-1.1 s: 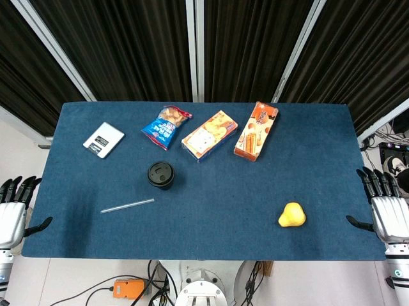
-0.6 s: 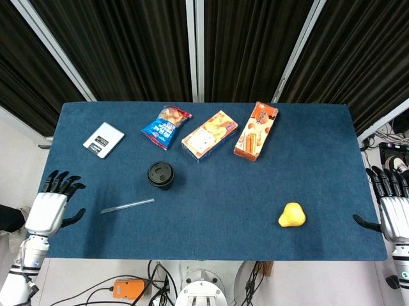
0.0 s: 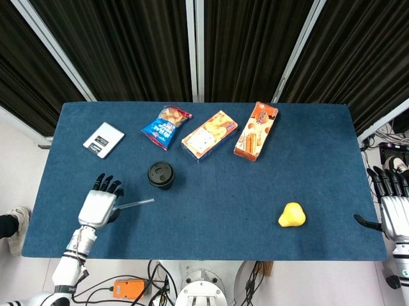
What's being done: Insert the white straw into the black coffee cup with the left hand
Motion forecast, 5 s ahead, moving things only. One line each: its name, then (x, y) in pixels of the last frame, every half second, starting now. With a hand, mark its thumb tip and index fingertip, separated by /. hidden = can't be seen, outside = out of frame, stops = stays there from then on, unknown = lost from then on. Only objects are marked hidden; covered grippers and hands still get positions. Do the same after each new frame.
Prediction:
white translucent straw: (127, 206) (127, 206) (127, 206) (127, 205) (116, 192) (138, 152) (159, 156) (162, 160) (160, 164) (163, 169) (164, 173)
left robot hand: (119, 210)/(123, 191) (130, 210)/(134, 192) (130, 208)/(132, 192) (128, 207)/(130, 193) (119, 194)/(118, 187) (140, 157)/(141, 134) (160, 161)/(158, 138) (163, 164)/(161, 143) (162, 168)/(161, 147) (163, 174)/(164, 152) (161, 175)/(164, 154)
right robot hand: (354, 215)/(367, 168) (353, 216)/(366, 170) (354, 217)/(367, 171) (353, 217)/(367, 171) (345, 226)/(354, 180) (343, 226)/(350, 180) (344, 225)/(350, 179) (344, 224)/(351, 178) stops

